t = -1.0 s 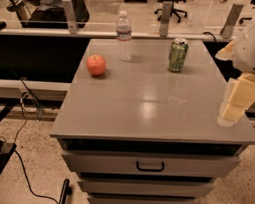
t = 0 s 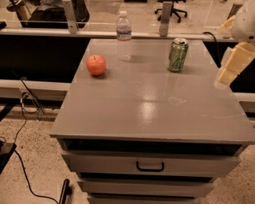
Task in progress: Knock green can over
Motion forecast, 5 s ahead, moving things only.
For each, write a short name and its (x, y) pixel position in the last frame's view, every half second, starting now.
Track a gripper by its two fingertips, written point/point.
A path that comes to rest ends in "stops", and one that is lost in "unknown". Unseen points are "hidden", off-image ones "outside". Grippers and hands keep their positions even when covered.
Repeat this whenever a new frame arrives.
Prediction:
robot gripper: (219, 85)/(219, 28) (203, 76)/(202, 35) (192, 73)/(193, 40) (192, 72)/(197, 39) (192, 71)/(201, 38) (192, 68)/(204, 36) (189, 66)/(202, 37) (184, 65)/(198, 40) (177, 63)/(190, 41) (173, 63)/(185, 43) (170, 65)/(182, 47)

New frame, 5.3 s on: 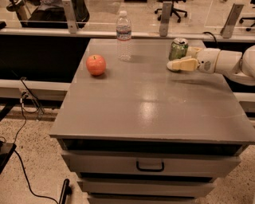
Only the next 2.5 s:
green soda can: (178, 55) (177, 55) (178, 54) (180, 55) (181, 62) (182, 69)
robot gripper: (168, 66)/(180, 49) (170, 60)/(178, 50) (172, 58)/(179, 48) (174, 59)/(180, 49) (175, 67)/(179, 56) (176, 74)/(178, 62)

